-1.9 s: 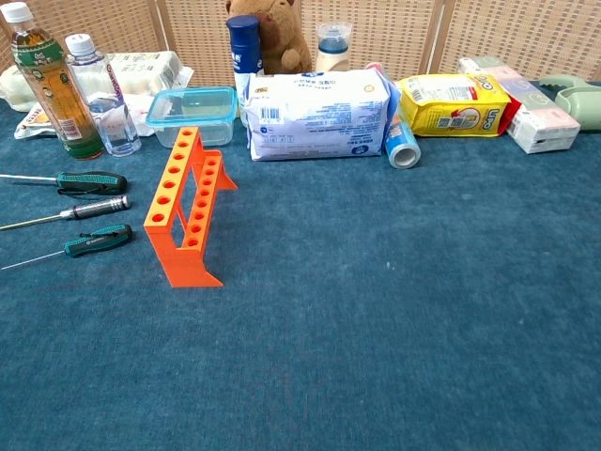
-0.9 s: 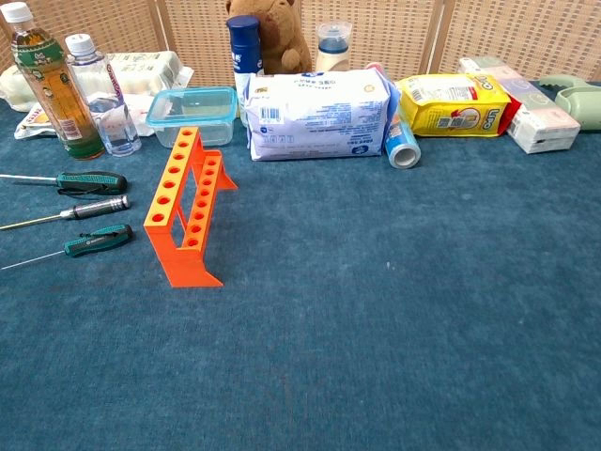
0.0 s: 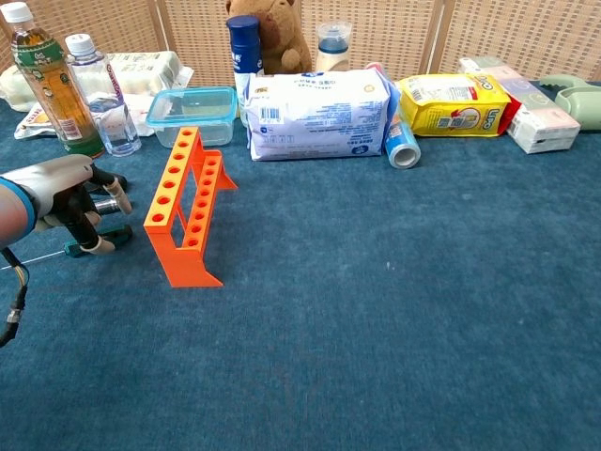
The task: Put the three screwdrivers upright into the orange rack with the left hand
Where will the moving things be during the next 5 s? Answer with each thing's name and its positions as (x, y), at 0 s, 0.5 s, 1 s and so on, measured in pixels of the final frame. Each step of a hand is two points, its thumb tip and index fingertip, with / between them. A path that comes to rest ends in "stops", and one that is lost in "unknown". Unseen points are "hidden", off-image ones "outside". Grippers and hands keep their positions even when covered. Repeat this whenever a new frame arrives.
small green-black screwdriver: (81, 247) (81, 247) (81, 247) (81, 245) (79, 241) (77, 246) (75, 250) (77, 245) (81, 232) (78, 173) (60, 64)
five-fingered robot hand: (113, 247)/(128, 210) (107, 251)/(123, 220) (108, 241)/(122, 223) (108, 238)/(116, 221) (105, 233)/(116, 224) (101, 250)/(108, 221) (93, 260)/(102, 218) (103, 253)/(116, 227) (103, 240)/(117, 216) (90, 179)/(104, 153) (63, 60)/(61, 29)

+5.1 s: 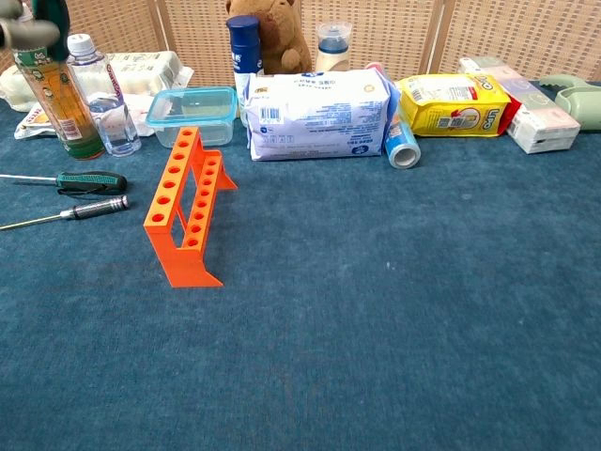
small green-black screwdriver: (54, 39) (45, 23) (49, 86) (92, 97) (104, 112) (105, 128) (110, 142) (101, 133) (103, 122) (121, 147) (138, 184)
five-fingered robot hand: (56, 33)/(49, 0) (5, 0)/(19, 0) (8, 64)/(36, 3) (62, 69)/(90, 22) (84, 88)/(109, 45) (88, 106)/(111, 66) (96, 122)/(118, 83) (86, 113)/(108, 71) (85, 102)/(110, 61) (106, 128)/(128, 91) (123, 168)/(144, 135)

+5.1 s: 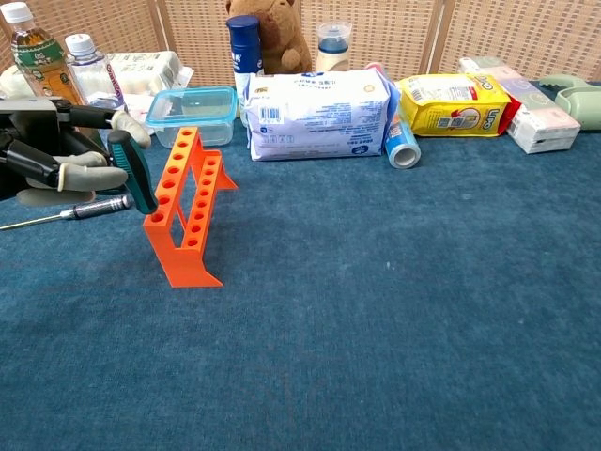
small green-black screwdriver: (141, 192) (148, 195) (145, 197) (155, 202) stops
five-fingered robot hand: (126, 176)/(147, 144) (127, 169)/(159, 138) (120, 141)/(151, 97) (44, 95)/(82, 60) (43, 164)/(68, 137) (68, 208)/(80, 186) (75, 212)/(84, 188) (80, 222)/(86, 193) (85, 234)/(97, 196) (87, 245)/(105, 197) (93, 251)/(111, 207)

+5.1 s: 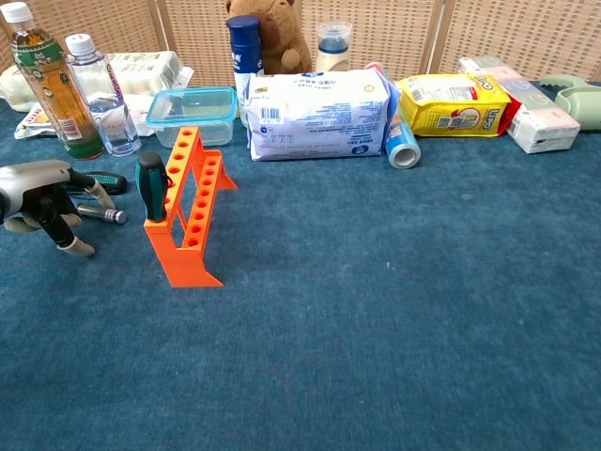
black-silver screwdriver with gold shaft: (77, 209) (77, 209) (77, 209) (77, 209) (77, 210) (76, 211) (74, 204) (75, 170) (62, 132) (52, 96) (74, 83)
five-fingered robot hand: (94, 252)/(113, 209) (89, 237)/(110, 204) (88, 224)/(109, 202) (91, 224)/(109, 205) (93, 226)/(110, 210) (90, 226)/(108, 215) (87, 215)/(104, 207) (68, 166)/(91, 156) (44, 122)/(70, 109) (25, 83)/(56, 67) (43, 69)/(77, 51)

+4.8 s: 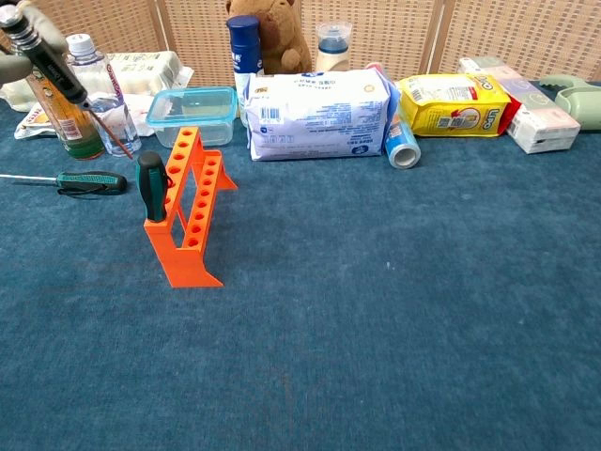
black-silver screwdriver with gold shaft: (62, 81) (91, 87) (105, 101) (113, 112) (127, 125) (145, 143) (153, 151) (158, 157) (152, 157) (151, 161) (161, 163)
five-fingered robot hand: (31, 66)/(65, 49) (60, 74)/(95, 54) (74, 87)/(108, 68) (83, 98)/(115, 80) (100, 109)/(129, 93) (123, 131)/(148, 116) (133, 139)/(159, 127) (140, 145)/(166, 134) (131, 143)/(157, 131) (130, 147)/(156, 135) (132, 142)/(165, 126)

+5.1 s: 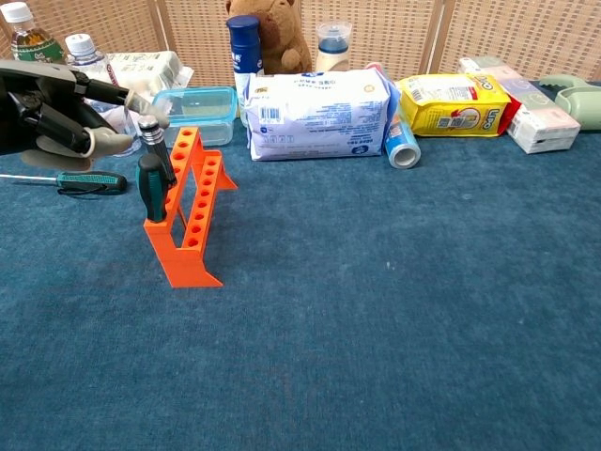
large green-black screwdriver with strap: (75, 181) (75, 181) (75, 181) (75, 181) (75, 181) (75, 181) (76, 181) (77, 182) (81, 171) (95, 139) (76, 73)
five-fingered robot hand: (132, 141)/(167, 124) (90, 97)/(129, 54) (46, 150)/(82, 91) (40, 175)/(69, 134) (64, 182)/(88, 151) (79, 189)/(100, 162) (87, 195)/(108, 171) (93, 195)/(111, 173) (95, 181)/(110, 157) (99, 146)/(112, 112) (74, 70)/(75, 21)

